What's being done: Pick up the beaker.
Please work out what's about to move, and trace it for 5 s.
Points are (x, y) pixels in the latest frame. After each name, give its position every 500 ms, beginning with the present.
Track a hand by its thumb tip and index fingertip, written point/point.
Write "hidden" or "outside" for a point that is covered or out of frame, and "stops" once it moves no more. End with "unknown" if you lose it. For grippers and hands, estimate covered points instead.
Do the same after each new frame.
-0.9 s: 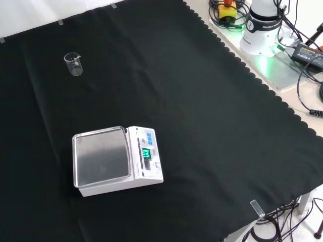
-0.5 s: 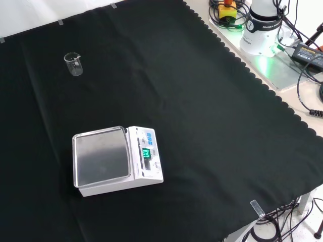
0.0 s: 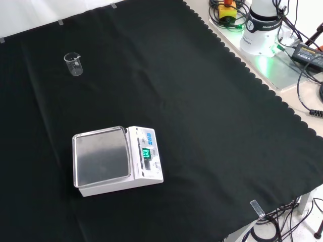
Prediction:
white five-fingered robot hand: outside outside outside outside (81, 39)/(51, 29) (81, 47)/(52, 37) (80, 54)/(53, 45) (79, 59)/(53, 51) (79, 62)/(55, 54) (82, 65)/(60, 58) (86, 68)/(68, 60)

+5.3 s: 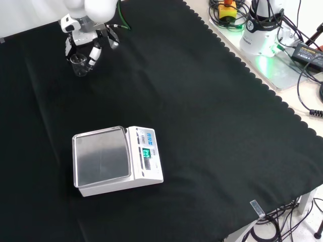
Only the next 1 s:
small clear glass beaker: (79, 65) (77, 46) (82, 17)
white five-fingered robot hand: (87, 69)/(71, 61) (86, 52)/(66, 40) (94, 22)/(73, 9)

